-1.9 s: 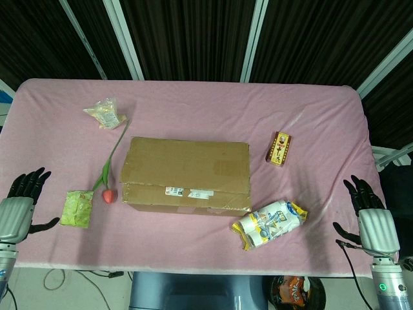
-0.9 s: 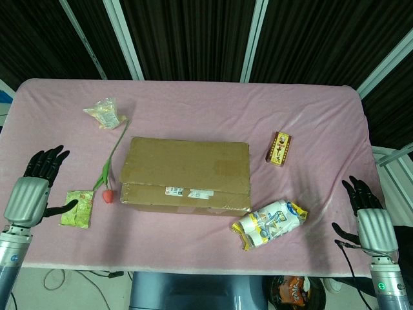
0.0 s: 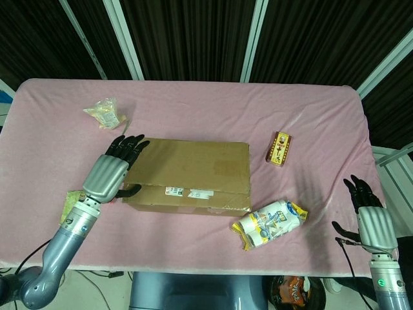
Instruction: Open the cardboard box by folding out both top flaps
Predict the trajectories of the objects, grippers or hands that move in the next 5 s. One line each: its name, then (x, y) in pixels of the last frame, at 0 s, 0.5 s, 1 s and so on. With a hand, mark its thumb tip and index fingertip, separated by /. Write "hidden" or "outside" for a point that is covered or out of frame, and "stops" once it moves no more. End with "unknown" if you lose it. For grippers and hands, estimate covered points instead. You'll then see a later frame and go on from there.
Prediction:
brown cardboard box: (187, 176) (187, 175) (188, 163) (188, 156) (187, 170) (187, 176) stops
left robot hand: (141, 186)/(150, 141) (148, 168)/(159, 120) (135, 116)/(143, 74) (125, 101)/(132, 61) (91, 150)/(84, 102) (60, 194)/(46, 145) (52, 213)/(38, 166) stops
right robot hand: (332, 222)/(343, 179) (333, 221)/(345, 178) (330, 223)/(343, 180) (332, 223)/(345, 180) (331, 221)/(344, 177) (321, 209)/(332, 164) (296, 174)/(290, 142) (255, 141)/(240, 124) (227, 132)/(213, 124) (225, 139)/(211, 134) (223, 144)/(210, 140)

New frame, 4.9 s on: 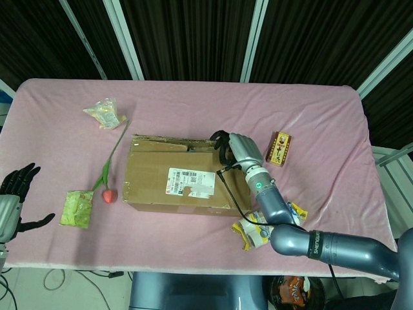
brown cardboard box: (188, 176) (187, 176) (187, 176) (186, 176) (185, 176) (186, 176) (186, 177) (187, 181) (187, 185) stops
left robot hand: (55, 214)/(40, 167) (54, 213)/(39, 167) (54, 212)/(39, 166) (55, 212)/(39, 165) (55, 212)/(39, 165) (54, 211)/(38, 165) (55, 211)/(39, 165) (55, 212)/(40, 165) (56, 212)/(41, 166) (60, 211)/(50, 164) (77, 201)/(79, 155)
right robot hand: (223, 144)/(210, 139) (220, 146)/(208, 141) (213, 145)/(199, 140) (209, 147)/(192, 141) (210, 155)/(190, 147) (217, 166)/(196, 156) (227, 180)/(204, 172) (236, 197)/(212, 190) (249, 213)/(232, 186) (297, 210)/(298, 163) (340, 208)/(354, 163)

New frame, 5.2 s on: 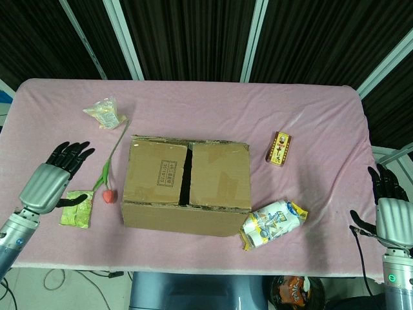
brown cardboard box: (187, 185) (187, 185) (187, 185) (186, 186) (181, 185) (178, 183) (177, 183) (176, 184) (167, 181) (164, 182) (171, 185)
left robot hand: (87, 196)/(95, 149) (138, 177)/(158, 154) (172, 178)/(197, 167) (180, 186)/(204, 179) (176, 182)/(199, 175) (166, 173)/(193, 163) (150, 169)/(178, 155) (124, 170)/(151, 156) (95, 169)/(120, 154) (72, 170)/(94, 153) (60, 184)/(73, 158)
right robot hand: (351, 211)/(368, 167) (352, 208)/(371, 166) (350, 207)/(369, 167) (348, 208)/(367, 167) (347, 209)/(366, 167) (347, 209)/(366, 167) (347, 209)/(366, 167) (347, 209)/(366, 167) (345, 209)/(364, 168) (344, 209)/(362, 168) (335, 203)/(349, 162)

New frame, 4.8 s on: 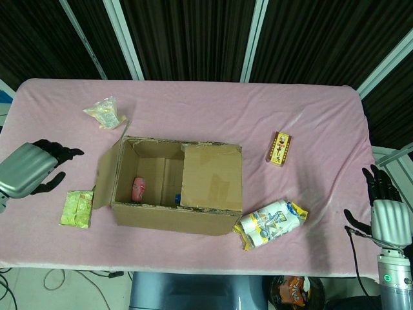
left robot hand: (65, 173)/(84, 153) (54, 199)/(56, 165) (46, 220)/(33, 174) stops
right robot hand: (344, 209)/(362, 168) (321, 195)/(329, 154) (291, 175)/(285, 141) (222, 164)/(207, 151) (186, 175)/(170, 166) (183, 180)/(166, 174) (187, 181)/(174, 169) (189, 179)/(177, 167) (194, 172)/(184, 159) (204, 168)/(194, 155) (213, 168)/(204, 157)

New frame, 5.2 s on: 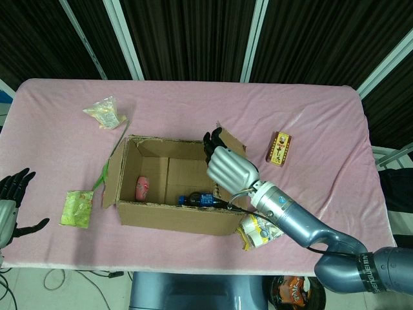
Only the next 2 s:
brown cardboard box: (177, 183) (178, 183) (186, 182) (194, 182) (190, 183)
right robot hand: (216, 168)/(206, 158) (236, 165)/(226, 155) (263, 163)/(250, 152) (295, 169)/(279, 153) (311, 172)/(292, 150)

